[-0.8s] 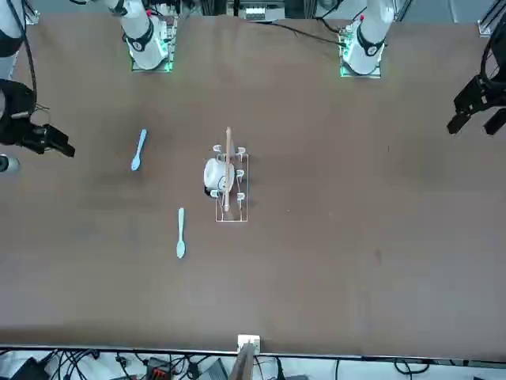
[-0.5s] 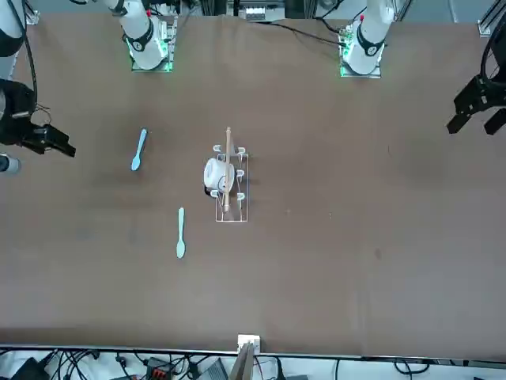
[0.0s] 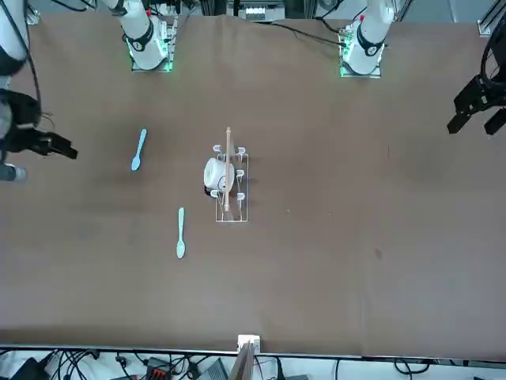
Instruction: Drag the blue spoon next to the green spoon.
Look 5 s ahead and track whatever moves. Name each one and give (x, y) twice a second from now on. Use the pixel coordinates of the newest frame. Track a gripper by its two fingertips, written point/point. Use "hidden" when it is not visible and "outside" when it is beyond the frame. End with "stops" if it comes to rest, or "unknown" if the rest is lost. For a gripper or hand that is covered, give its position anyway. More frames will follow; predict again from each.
left gripper: (77, 157)/(71, 146) (100, 169)/(97, 160) (117, 162)/(116, 154) (135, 155)/(135, 148) (142, 152)/(145, 145) (141, 153)/(146, 146) (139, 154)/(147, 147) (138, 154)/(146, 148) (138, 152)/(144, 149) (137, 156)/(142, 154) (136, 162)/(141, 160)

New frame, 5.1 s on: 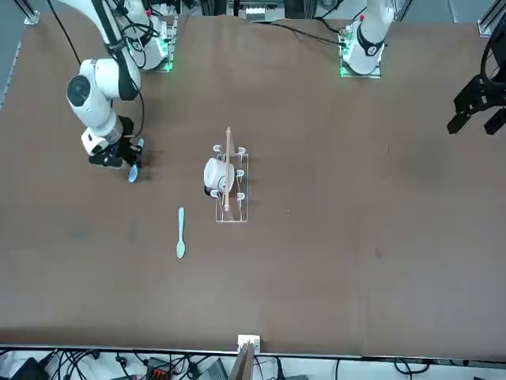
blue spoon: (137, 161) (132, 179) (136, 203) (145, 222) (151, 226) (153, 232) stops
left gripper: (135, 163)/(141, 161) (130, 181)/(136, 179) (134, 205)/(140, 203) (144, 224)/(150, 222) (149, 228)/(156, 226) (151, 233)/(158, 232) (147, 237)/(154, 234) (135, 240)/(138, 232) (123, 244)/(123, 231) (69, 190)/(62, 175) (50, 161)/(42, 145)

